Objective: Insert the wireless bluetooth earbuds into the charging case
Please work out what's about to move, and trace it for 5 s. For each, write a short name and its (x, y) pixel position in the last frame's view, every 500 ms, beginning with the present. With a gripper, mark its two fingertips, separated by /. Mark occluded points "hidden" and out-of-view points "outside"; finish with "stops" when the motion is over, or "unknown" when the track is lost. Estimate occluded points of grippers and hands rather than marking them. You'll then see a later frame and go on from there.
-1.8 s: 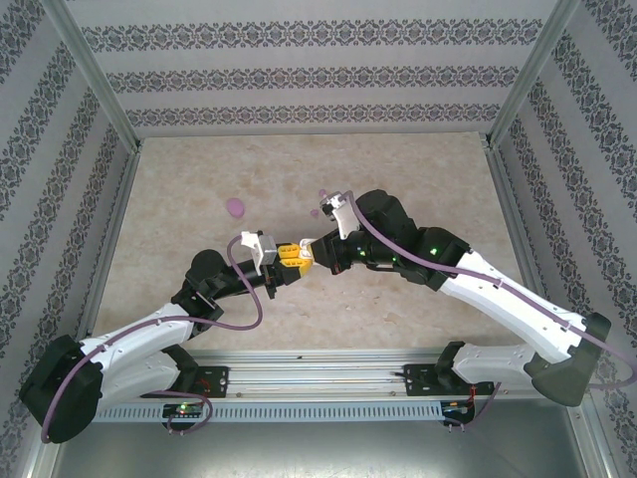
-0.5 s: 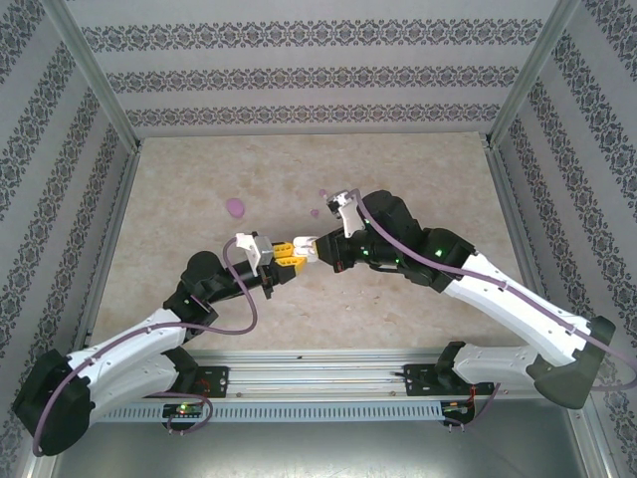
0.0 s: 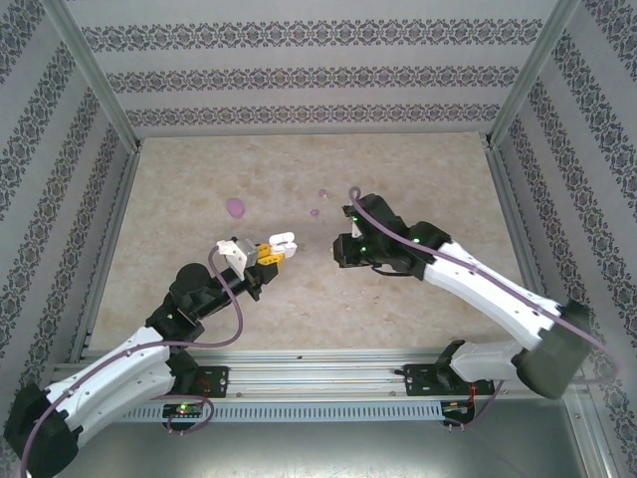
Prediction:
white charging case: (283, 245) (264, 251) (257, 254) (257, 254) (275, 265) (277, 266) (279, 268) (282, 269) (286, 270) (289, 266) (290, 255)
white earbud: (336, 273) (336, 273) hidden (323, 285) (323, 283) (324, 283) (325, 284) (325, 284) hidden hidden hidden
robot's left gripper: (277, 250)/(281, 253) (259, 256)/(263, 260) (253, 259)/(258, 262) (253, 259)/(258, 262) (270, 268)/(274, 272) (274, 270)/(278, 273) (274, 271)/(278, 275) (275, 272)/(278, 276) (280, 275)/(283, 280) (285, 269)/(288, 274) (288, 254)/(291, 258)
robot's right gripper: (337, 252)/(340, 251) (338, 267)/(339, 266) (329, 276)/(337, 274) (313, 280)/(327, 278) (319, 275)/(334, 275) (316, 280)/(332, 280) (317, 281)/(330, 281) (321, 281)/(329, 281) (324, 272)/(329, 272) (319, 241)/(324, 241) (304, 237)/(308, 237)

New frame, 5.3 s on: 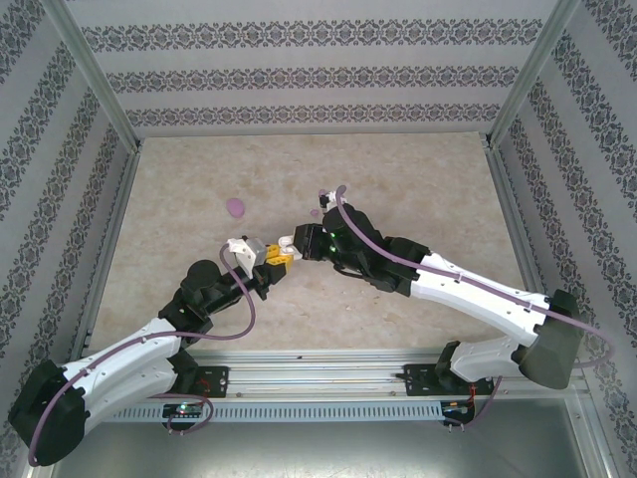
white charging case: (291, 248) (290, 245) (290, 243) hidden hidden hidden (291, 243) (291, 252) (295, 259) stops
white earbud: hidden hidden hidden hidden hidden hidden (297, 244) (297, 253) (301, 260) stops
robot's left gripper: (286, 251)/(290, 255) (286, 247)/(289, 250) (287, 245)/(290, 249) (287, 246)/(291, 249) (288, 246)/(291, 250) (288, 245)/(291, 249) (285, 246)/(288, 250) (286, 255)/(289, 259) (289, 262)/(292, 265) stops
robot's right gripper: (296, 234)/(301, 235) (287, 238)/(291, 239) (285, 238)/(289, 238) (285, 242)/(291, 243) (285, 243)/(295, 245) (286, 244)/(303, 246) (327, 221)/(345, 224) (351, 255)/(368, 259) (347, 264)/(362, 267) stops

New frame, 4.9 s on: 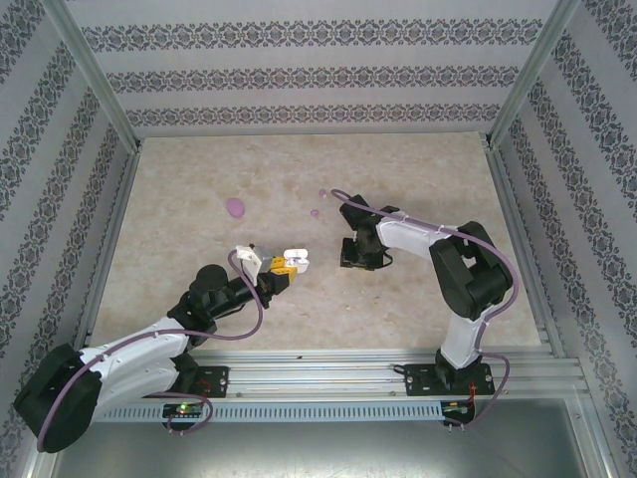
white charging case: (296, 261) (296, 260) (298, 261) (300, 261) (304, 261) (313, 258) (315, 262) (315, 261) (314, 261) (314, 262) hidden
white earbud: (302, 262) (302, 261) (304, 262) (306, 263) (310, 263) (319, 260) (320, 264) hidden hidden hidden hidden
robot's left gripper: (290, 263)/(293, 267) (290, 263)/(293, 267) (289, 263)/(292, 267) (289, 264)/(292, 268) (297, 264)/(300, 268) (307, 260)/(309, 264) (310, 264)/(312, 268) (309, 262)/(311, 266) (309, 262)/(311, 267) (310, 264)/(311, 268) (311, 268)/(312, 272)
robot's right gripper: (347, 265)/(358, 267) (343, 258)/(354, 260) (344, 258)/(352, 259) (348, 255)/(352, 255) (345, 236)/(348, 234) (339, 243)/(342, 240) (330, 249)/(332, 246) (323, 254)/(325, 251) (322, 256)/(324, 254) (325, 263)/(327, 259) (323, 272)/(327, 262)

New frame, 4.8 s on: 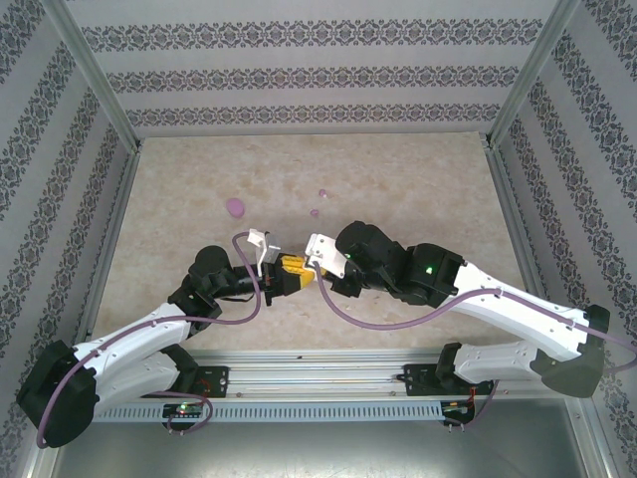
white charging case: hidden hidden (316, 260) (317, 259) (321, 257) (326, 254) (325, 249) (301, 235) (277, 220) (280, 222) (283, 223)
robot's left gripper: (311, 267)/(312, 271) (311, 268)/(312, 273) (312, 263)/(313, 267) (311, 261)/(313, 265) (314, 262)/(315, 266) (325, 254)/(326, 258) (320, 250)/(322, 254) (284, 242)/(287, 243) (271, 220)/(275, 219) (273, 222)/(283, 221) (250, 200)/(268, 199)
robot's right gripper: (324, 269)/(326, 262) (322, 272)/(327, 260) (318, 278)/(323, 264) (328, 245)/(339, 231) (332, 221)/(345, 224) (323, 231)/(334, 238) (327, 232)/(336, 236) (373, 216)/(386, 218) (372, 240)/(388, 246) (359, 248)/(376, 253) (356, 244)/(373, 250)

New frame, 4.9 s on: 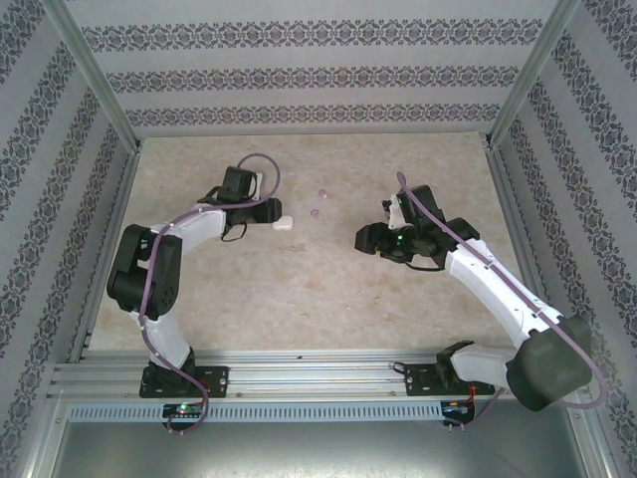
purple charging case: hidden hidden (235, 208) (237, 211) (253, 223) (280, 235) (308, 248) (330, 258) (332, 258) (329, 254) (322, 243)
robot's left gripper: (258, 210)/(276, 210) (219, 197)/(238, 190) (225, 212)/(243, 205) (228, 210)/(239, 207) (256, 219)/(267, 220) (311, 252)/(316, 261) (327, 252)/(329, 263) (328, 253)/(330, 263) (330, 254)/(332, 265) (331, 250)/(333, 263) (309, 238)/(318, 260)
robot's right gripper: (357, 245)/(374, 250) (347, 242)/(364, 247) (339, 239)/(356, 244) (340, 242)/(357, 247) (354, 249)/(371, 255) (341, 251)/(354, 259) (329, 257)/(341, 264) (325, 256)/(337, 264) (324, 254)/(336, 261) (327, 254)/(332, 258) (324, 235)/(328, 240)

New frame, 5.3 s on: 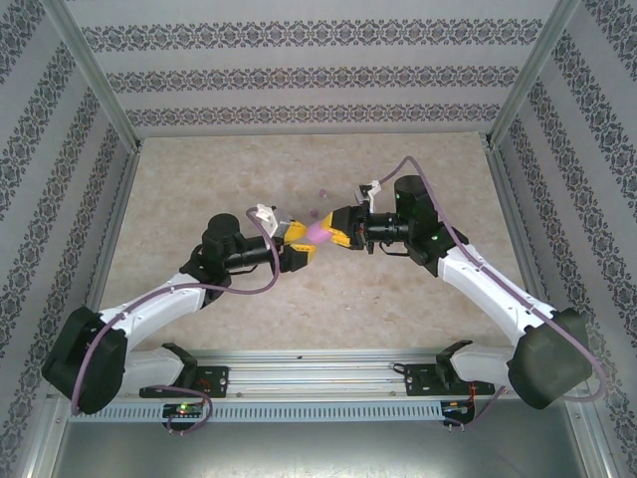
purple charging case: (318, 233) (317, 229) (317, 228) (317, 227) (316, 236) (314, 245) stops
robot's left gripper: (308, 231)/(315, 247) (314, 224)/(319, 239) (317, 224)/(321, 237) (318, 226)/(321, 236) (315, 231)/(317, 242) (313, 247)/(313, 258) (312, 252)/(311, 263) (311, 249)/(310, 260) stops
robot's right gripper: (322, 227)/(324, 232) (321, 224)/(323, 230) (321, 223)/(322, 229) (321, 221)/(324, 232) (339, 222)/(347, 225) (321, 253)/(331, 237) (313, 261)/(321, 246) (314, 252)/(319, 244) (318, 239)/(325, 234) (321, 229)/(332, 225) (330, 223)/(345, 221)

